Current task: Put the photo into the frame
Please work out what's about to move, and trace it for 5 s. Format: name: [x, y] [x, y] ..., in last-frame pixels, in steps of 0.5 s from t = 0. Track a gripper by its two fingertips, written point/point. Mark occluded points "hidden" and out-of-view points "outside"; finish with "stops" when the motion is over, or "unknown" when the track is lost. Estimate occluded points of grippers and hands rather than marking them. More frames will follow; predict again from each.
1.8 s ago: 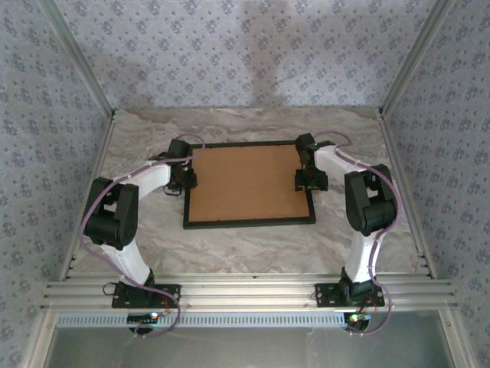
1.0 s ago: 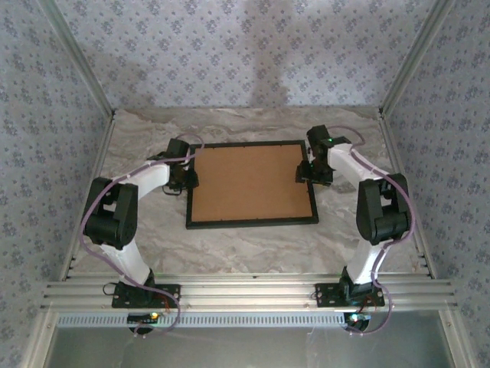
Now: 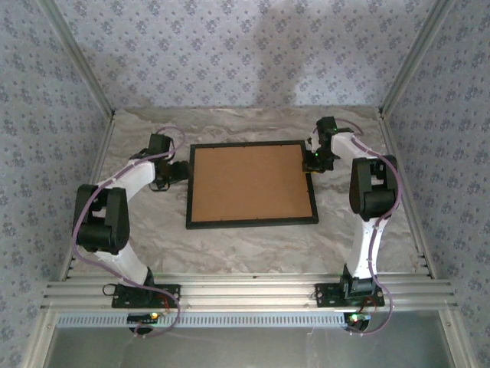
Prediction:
black picture frame with brown backing: [250, 182] [242, 186] stops
robot's left gripper: [170, 181]/[187, 174] [164, 173]/[180, 167] [166, 176]/[182, 170] [167, 177]/[182, 172] [169, 178]/[184, 173] [171, 178]/[186, 173] [173, 177]/[188, 174] [176, 177]/[191, 174] [178, 177]/[195, 174] [163, 180]/[181, 175] [167, 183]/[184, 178]
robot's right gripper: [306, 171]/[309, 171] [298, 174]/[301, 174] stops

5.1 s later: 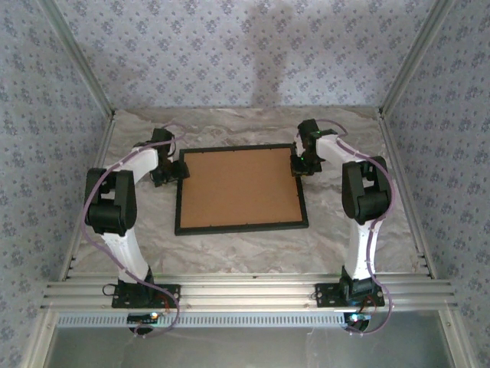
robot's left gripper: [167, 183]/[184, 177] [166, 178]/[183, 172] [166, 180]/[183, 175] [169, 182]/[185, 175] [166, 180]/[184, 173] [156, 184]/[175, 176] [159, 212]/[178, 203] [160, 215]/[178, 206] [162, 217]/[180, 208] [163, 215]/[182, 206] [172, 213]/[190, 207]

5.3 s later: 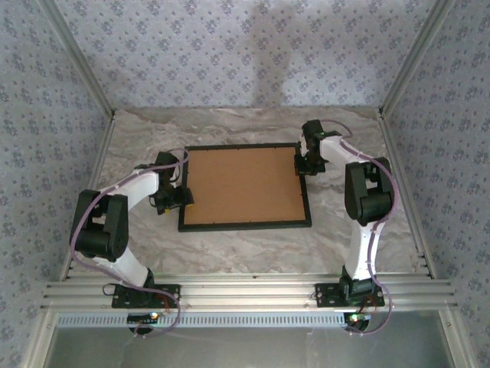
robot's left gripper: [172, 212]/[190, 206] [177, 200]/[196, 194] [169, 208]/[187, 201] [169, 211]/[188, 204] [171, 211]/[189, 203] [168, 200]/[187, 192] [167, 209]/[186, 202] [168, 210]/[186, 203] [166, 211]/[185, 204] [166, 212]/[186, 205] [170, 213]/[189, 205]

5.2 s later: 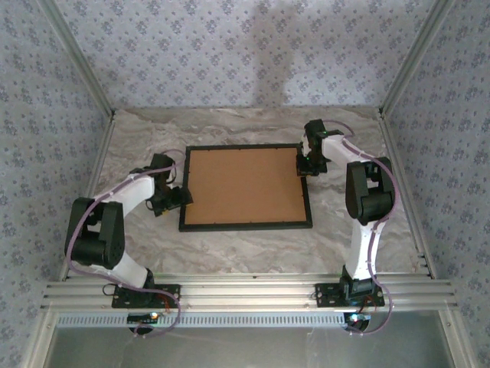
black picture frame with brown backing: [245, 186] [246, 182] [247, 179] [247, 178] [247, 178] [246, 174] [244, 171] [244, 171] [247, 171] [257, 171] [264, 172]
robot's left gripper: [168, 211]/[188, 204] [178, 212]/[197, 202] [183, 201]/[204, 188] [174, 140]/[194, 130] [183, 146]/[201, 138] [189, 166]/[207, 157] [205, 189]/[223, 181] [165, 166]/[184, 153] [176, 176]/[194, 165] [196, 193]/[215, 184] [175, 187]/[191, 171]
robot's right gripper: [301, 175]/[304, 175] [291, 160]/[297, 161] [283, 135]/[299, 135] [280, 194]/[306, 192] [268, 207]/[292, 214] [280, 187]/[302, 197] [275, 161]/[297, 169] [270, 177]/[295, 182] [263, 185]/[286, 190] [281, 181]/[304, 185] [234, 213]/[247, 197]

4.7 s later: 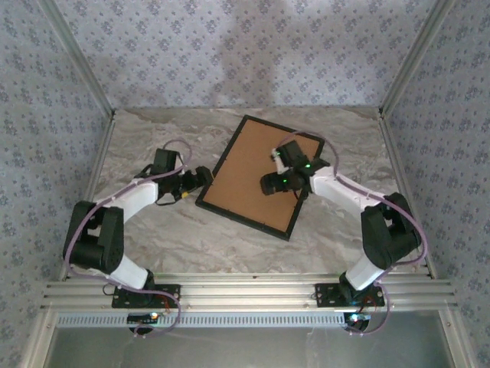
black picture frame with brown backing: [264, 172] [264, 172] [264, 172] [266, 171] [270, 170] [272, 169] [272, 166] [269, 163] stops
robot's left gripper: [191, 190]/[210, 179] [175, 190]/[189, 174] [178, 193]/[192, 176] [185, 194]/[198, 177] [211, 191]/[222, 174] [205, 187]/[216, 171] [196, 189]/[207, 172] [198, 189]/[208, 172] [203, 191]/[214, 174] [198, 189]/[208, 172] [198, 189]/[208, 172]
robot's right gripper: [266, 187]/[286, 182] [223, 221]/[232, 201] [222, 216]/[225, 203] [226, 212]/[227, 209] [224, 203]/[225, 200] [225, 218]/[229, 200] [226, 215]/[228, 201] [225, 202]/[225, 202] [228, 204]/[229, 198] [229, 205]/[233, 189] [227, 201]/[228, 200]

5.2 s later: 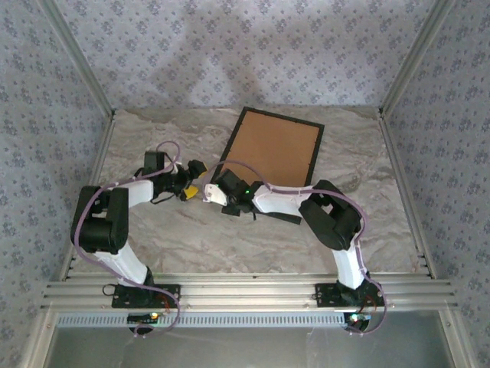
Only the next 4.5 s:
black picture frame with brown backing: [267, 162] [268, 163] [269, 163] [269, 163] [269, 163] [269, 163] [271, 163] [278, 165] [278, 169] [274, 164]
robot's left gripper: [198, 189]/[208, 171] [199, 190]/[209, 173] [204, 193]/[214, 176] [204, 193]/[214, 176] [198, 187]/[207, 170] [199, 188]/[208, 170] [200, 187]/[208, 169] [200, 186]/[208, 168] [211, 188]/[219, 171] [217, 193]/[225, 175]
robot's right gripper: [227, 200]/[227, 200] [230, 204]/[230, 204] [229, 206]/[229, 206] [229, 209]/[230, 204] [220, 207]/[225, 189] [217, 205]/[221, 187] [222, 206]/[227, 190] [232, 219]/[237, 203] [239, 222]/[245, 201] [233, 209]/[233, 208]

